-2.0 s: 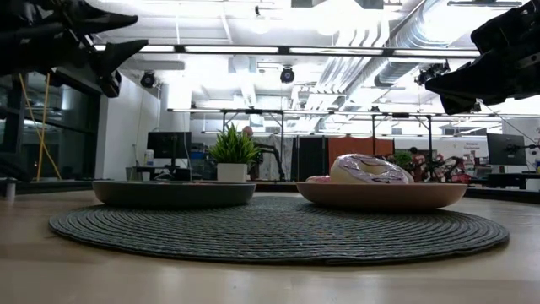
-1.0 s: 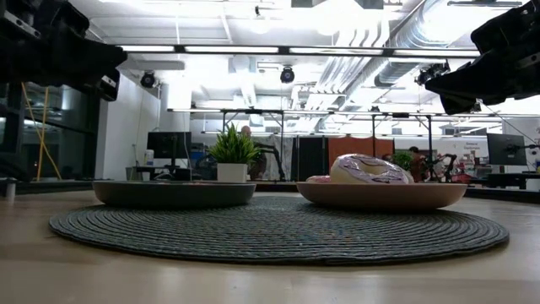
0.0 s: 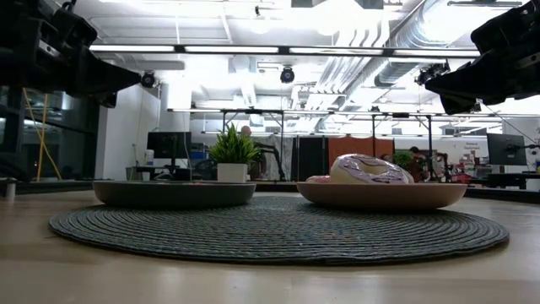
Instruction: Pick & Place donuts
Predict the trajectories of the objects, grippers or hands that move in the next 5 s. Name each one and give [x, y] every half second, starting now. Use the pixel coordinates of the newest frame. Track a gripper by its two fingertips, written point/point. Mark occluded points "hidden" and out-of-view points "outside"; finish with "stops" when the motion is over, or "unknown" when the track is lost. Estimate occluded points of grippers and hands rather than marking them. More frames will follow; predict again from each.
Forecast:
robot's right gripper: [427, 86]/[427, 86] [427, 86]/[427, 86] [425, 76]/[425, 76] [416, 85]/[416, 85] [389, 116]/[391, 118] [392, 156]/[410, 167] [367, 172]/[386, 186] [357, 183]/[376, 198] [354, 183]/[372, 198] [352, 183]/[369, 197] [356, 186]/[369, 197]

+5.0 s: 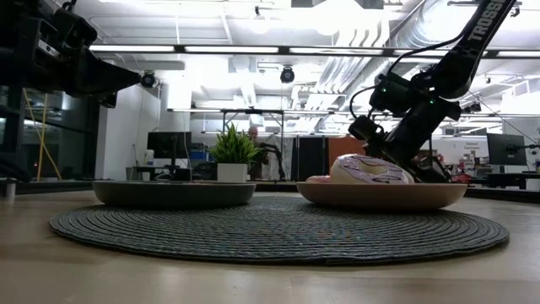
small red-iced donut: hidden hidden hidden hidden hidden hidden hidden [323, 163] [297, 125] [262, 116] [211, 140]
robot's right gripper: [356, 186]/[369, 197] [357, 187]/[369, 197] [357, 188]/[369, 198] [351, 189]/[362, 199] [350, 188]/[361, 198] [349, 188]/[361, 198] [350, 188]/[357, 195] [325, 160]/[331, 168] [303, 117]/[308, 125] [265, 112]/[270, 122] [208, 133]/[214, 142]

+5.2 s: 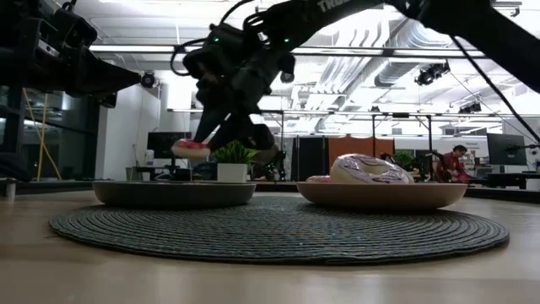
small red-iced donut: [191, 149] [175, 163] [167, 171] [164, 174] [162, 177] [161, 183] stops
robot's right gripper: [196, 141]/[203, 150] [182, 160]/[189, 168] [171, 159]/[178, 167] [172, 165]/[181, 173] [169, 172]/[179, 179] [167, 173]/[181, 184] [165, 170]/[186, 185] [167, 125]/[181, 141] [214, 70]/[221, 89] [318, 58]/[318, 75] [441, 80]/[440, 97]

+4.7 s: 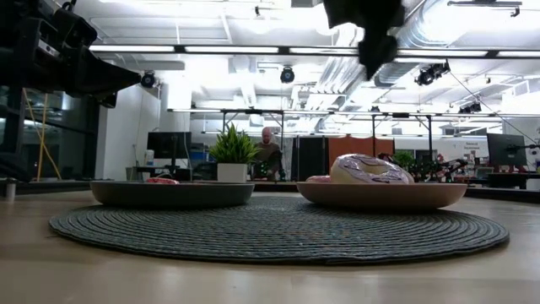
robot's right gripper: [369, 64]/[368, 81] [482, 94]/[484, 111] outside outside outside outside outside outside outside outside outside

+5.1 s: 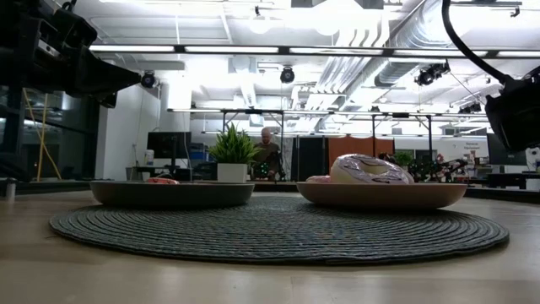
small chocolate-iced donut: hidden hidden hidden [486, 79] [346, 24] [236, 67] [200, 129] [199, 166] [200, 182] [196, 181] [194, 181]
robot's right gripper: outside outside outside [511, 58]/[510, 88] [344, 12]/[347, 34] [218, 71]/[225, 87] [195, 127]/[203, 136] [205, 159]/[213, 165] [203, 175]/[213, 182] [200, 175]/[209, 181] [198, 174]/[208, 182]

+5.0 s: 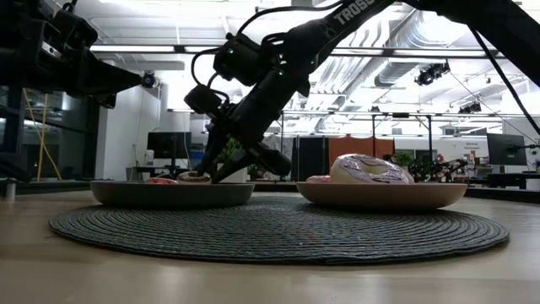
robot's right gripper: [198, 174]/[208, 182] [195, 172]/[211, 184] [180, 154]/[199, 171] [211, 135]/[228, 147] [325, 102]/[335, 105] [438, 86]/[443, 84] outside outside outside outside outside

